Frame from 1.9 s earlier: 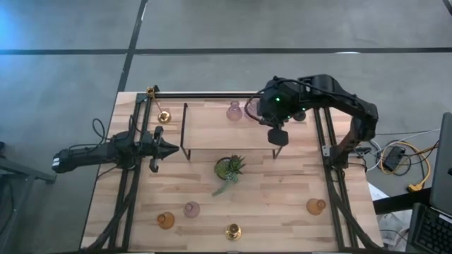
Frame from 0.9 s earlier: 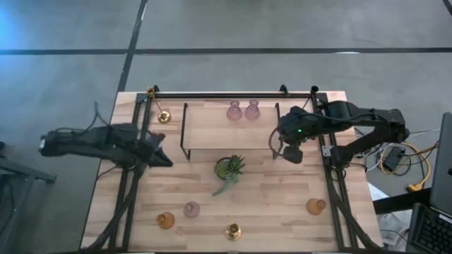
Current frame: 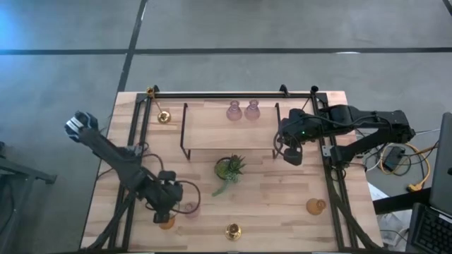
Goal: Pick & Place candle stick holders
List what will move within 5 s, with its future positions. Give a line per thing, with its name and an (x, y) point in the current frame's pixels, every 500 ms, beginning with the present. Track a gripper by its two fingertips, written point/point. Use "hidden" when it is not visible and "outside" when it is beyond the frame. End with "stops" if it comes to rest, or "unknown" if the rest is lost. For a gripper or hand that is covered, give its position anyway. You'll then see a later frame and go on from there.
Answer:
pink glass candle holder: (191, 210) (192, 210) (192, 210) (194, 211) (196, 211) (197, 211) (197, 207) (200, 192) (205, 156) (211, 120) (214, 111)
robot's left gripper: (176, 202)/(176, 204) (181, 204)/(181, 210) (189, 208)/(187, 220) (197, 208)/(193, 220) (199, 208)/(196, 220) (200, 206)/(196, 217) (201, 207)/(199, 213) (206, 203)/(204, 209) (207, 144)/(209, 151) (210, 109)/(213, 114) (214, 104)/(217, 109)

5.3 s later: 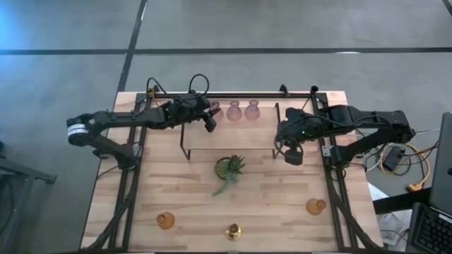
robot's left gripper: (215, 104)/(218, 109) (215, 104)/(218, 108) (215, 104)/(218, 108) (216, 104)/(219, 109) (215, 103)/(219, 109) (214, 100)/(220, 109) (203, 91)/(208, 102) (210, 114)/(211, 126) (224, 120)/(227, 128) (225, 115)/(225, 117) (222, 110)/(222, 110)

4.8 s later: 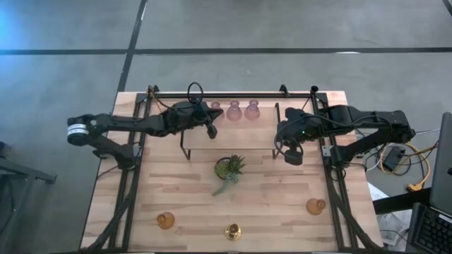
amber glass candle holder: (165, 220) (165, 220) (165, 220) (165, 220) (165, 220) (165, 220) (165, 220) (166, 220) (169, 218) (173, 217) (176, 216)
robot's left gripper: (222, 111)/(223, 111) (220, 108)/(221, 109) (225, 119)/(225, 119) (191, 149)/(191, 149) (163, 181)/(163, 181) (153, 201)/(153, 201) (153, 211)/(153, 213) (156, 211)/(153, 220) (161, 215)/(157, 225) (167, 216)/(163, 226) (174, 213)/(170, 224)
robot's right gripper: (275, 141)/(275, 141) (275, 141)/(275, 141) (275, 141)/(275, 141) (278, 142)/(278, 142) (277, 142)/(277, 142) (274, 139)/(274, 139) (270, 135)/(270, 135) stops

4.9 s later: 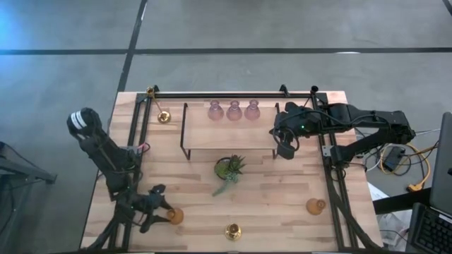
amber glass candle holder: (175, 216) (177, 215) (179, 212) (185, 201) (204, 166) (214, 145) (220, 135) (224, 126) stops
robot's left gripper: (173, 215)/(169, 225) (179, 210)/(175, 224) (181, 210)/(178, 221) (188, 203)/(187, 210) (209, 169)/(210, 175) (222, 128)/(225, 134) (227, 120)/(230, 125) (227, 118)/(229, 123) (226, 117)/(230, 124) stops

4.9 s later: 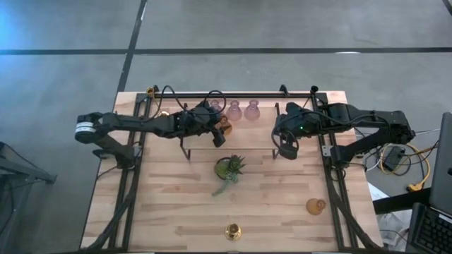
robot's left gripper: (224, 115)/(229, 125) (222, 113)/(228, 126) (212, 107)/(217, 121) (218, 132)/(218, 139) (224, 135)/(224, 136) (224, 129)/(224, 129) (224, 125)/(224, 125) (225, 124)/(225, 124) (224, 123)/(224, 123) (223, 131)/(223, 131) (208, 147)/(208, 148)
robot's right gripper: (273, 134)/(273, 134) (273, 134)/(273, 134) (274, 134)/(274, 134) (274, 134)/(274, 134) (274, 134)/(274, 134) (274, 134)/(274, 134) (273, 134)/(273, 134) (273, 134)/(273, 134) (273, 134)/(273, 134) (274, 135)/(275, 135) (294, 156)/(294, 156)

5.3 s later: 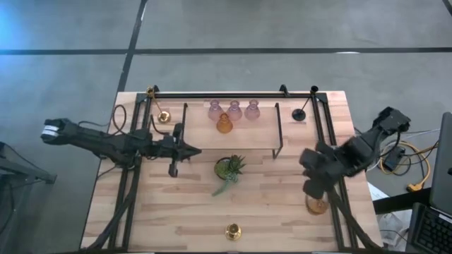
amber glass candle holder: (316, 206) (316, 206) (316, 206) (316, 206) (312, 203) (301, 198) (286, 192) (272, 186) (269, 185) stops
robot's right gripper: (304, 175)/(304, 175) (322, 202)/(322, 202) (330, 218)/(330, 218) (331, 211)/(331, 211) (325, 203)/(325, 203) (310, 197)/(310, 197) (291, 188)/(291, 188) (278, 185)/(278, 185) (273, 187)/(274, 183) (272, 188)/(274, 179) (265, 189)/(268, 180)

